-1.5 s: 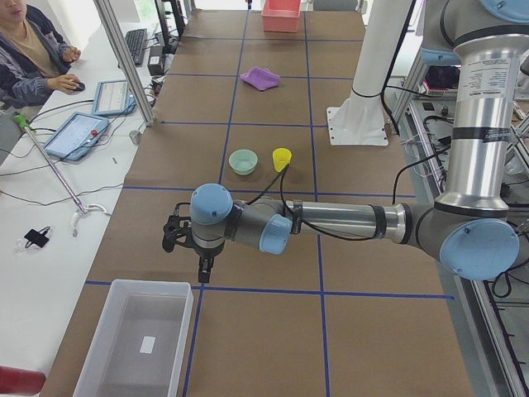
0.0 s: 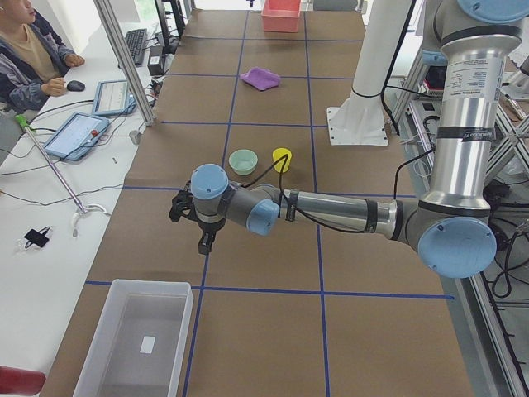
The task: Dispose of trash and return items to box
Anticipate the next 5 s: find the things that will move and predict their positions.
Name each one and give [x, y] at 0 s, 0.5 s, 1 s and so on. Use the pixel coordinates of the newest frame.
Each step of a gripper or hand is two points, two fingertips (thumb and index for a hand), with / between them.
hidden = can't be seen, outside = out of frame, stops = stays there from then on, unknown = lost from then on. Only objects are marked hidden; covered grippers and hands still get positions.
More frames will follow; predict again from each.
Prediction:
yellow cup: [282, 160] [282, 160] [282, 160] [282, 160] [283, 160] [283, 160] [283, 160] [270, 163] [236, 186] [186, 234] [163, 281]
human hand on the left: [64, 81]/[67, 88] [64, 81]/[67, 87] [64, 81]/[67, 87] [56, 82]/[58, 88] [45, 83]/[46, 89] [46, 77]/[46, 84] [60, 66]/[58, 73] [46, 72]/[44, 79] [47, 64]/[45, 72] [76, 37]/[74, 46] [101, 29]/[100, 35]
robot's left gripper: [208, 249]/[217, 224] [218, 230]/[226, 206] [252, 189]/[255, 168] [273, 169]/[275, 152] [274, 167]/[275, 151] [275, 168]/[277, 155] [277, 166]/[278, 160] [274, 162]/[274, 161] [234, 185]/[234, 185] [167, 243]/[167, 243] [151, 294]/[151, 294]
robot's right gripper: [251, 8]/[247, 2] [258, 8]/[254, 2] [258, 8]/[254, 2] [259, 9]/[255, 2] [260, 9]/[256, 3] [260, 10]/[256, 4] [260, 11]/[257, 5] [260, 12]/[256, 6] stops

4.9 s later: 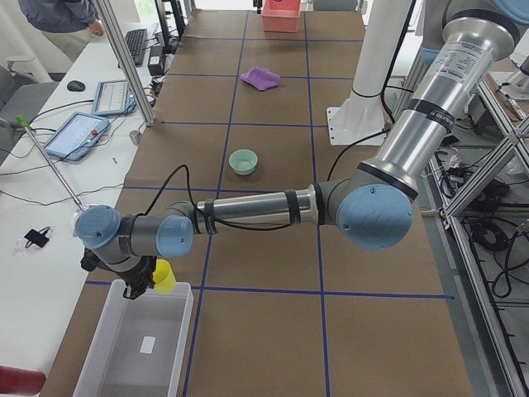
yellow cup: [163, 276] [165, 302] [167, 328] [167, 343] [166, 346] stops
pale green bowl: [243, 162] [243, 162] [243, 162] [243, 162] [243, 162] [243, 162] hidden hidden [240, 163] [233, 166] [218, 188]
robot's left gripper: [152, 285]/[152, 285] [154, 339]/[154, 338] [157, 358]/[157, 357] [165, 351]/[165, 343] [152, 341]/[155, 311] [157, 283]/[163, 253] [194, 210]/[196, 188] [228, 183]/[230, 168] [242, 177]/[244, 165] [243, 172]/[243, 172] [215, 198]/[215, 198]

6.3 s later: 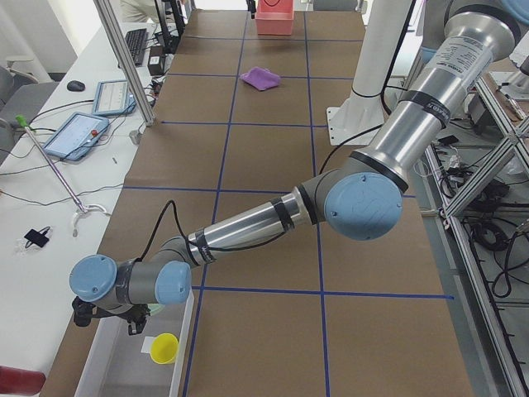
pale green bowl: [148, 301] [147, 303] hidden hidden hidden [158, 319] stops
purple cloth: [260, 79] [260, 79] [260, 79] [260, 79] [260, 79] [260, 79] [260, 79] [260, 79] [260, 75] [257, 53] [257, 34]
human hand on the left: outside outside [72, 19]/[69, 26] [65, 27]/[63, 34] [56, 37]/[53, 44] [50, 45]/[46, 52] outside outside [46, 56]/[50, 59] [43, 63]/[47, 66] [41, 68]/[44, 71]
human hand on the right: outside outside [118, 3]/[120, 8] [101, 13]/[104, 18] [78, 25]/[82, 31] [60, 43]/[64, 48] [57, 77]/[60, 80] [55, 81]/[59, 85] [53, 79]/[58, 84] [51, 73]/[57, 78] [50, 69]/[57, 73]
robot's left gripper: [147, 314]/[147, 314] [146, 317]/[146, 317] [153, 317]/[152, 317] [158, 328]/[154, 316] [146, 298]/[135, 270] [175, 232]/[167, 207] [215, 204]/[210, 182] [225, 204]/[220, 182] [227, 206]/[222, 184] stops
robot's right gripper: [253, 19]/[249, 12] [253, 20]/[249, 13] [253, 20]/[249, 13] [253, 20]/[249, 13] [253, 20]/[249, 13] [252, 28]/[251, 21] [256, 48]/[256, 40] [255, 71]/[257, 62] [256, 75]/[257, 69] [255, 57]/[255, 57] [255, 18]/[255, 18]

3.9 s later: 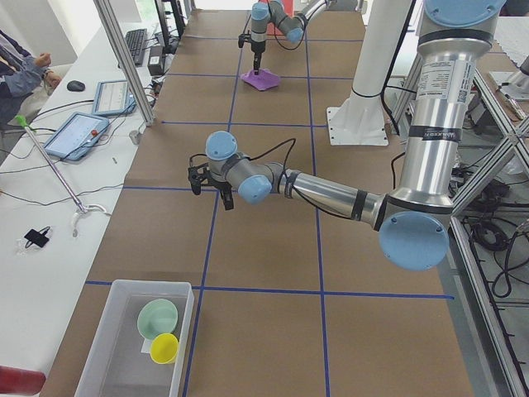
purple cloth: [260, 79] [258, 57] [256, 35] [262, 29] [268, 24] [274, 18] stops
human hand on the left: [46, 55]/[50, 58] [43, 62]/[47, 65] [41, 68]/[44, 71] outside outside outside outside outside outside outside [36, 53]/[42, 59]
human hand on the right: [53, 80]/[58, 84] [51, 74]/[57, 78] [50, 69]/[56, 73] [52, 71]/[58, 74] [55, 73]/[61, 76] [58, 75]/[63, 78] [58, 75]/[63, 78] [58, 75]/[63, 78] [58, 75]/[63, 78] [46, 50]/[47, 48] [24, 19]/[22, 13]
robot's left gripper: [227, 206]/[222, 184] [227, 207]/[222, 185] [226, 210]/[220, 188] [226, 210]/[220, 188] [225, 211]/[220, 189] [226, 208]/[221, 186] [230, 224]/[235, 202] [229, 248]/[238, 225] [229, 247]/[236, 224] [229, 245]/[236, 221] [230, 242]/[237, 218]
robot's right gripper: [256, 75]/[257, 68] [255, 62]/[255, 62] [254, 24]/[254, 24] outside outside outside outside [257, 14]/[257, 7] [258, 19]/[258, 12] stops

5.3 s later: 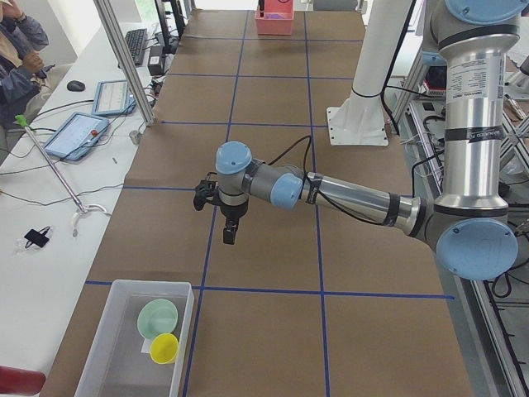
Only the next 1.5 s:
robot's left gripper: [231, 243]/[237, 219] [230, 240]/[237, 216] [224, 246]/[233, 225] [203, 253]/[215, 229]

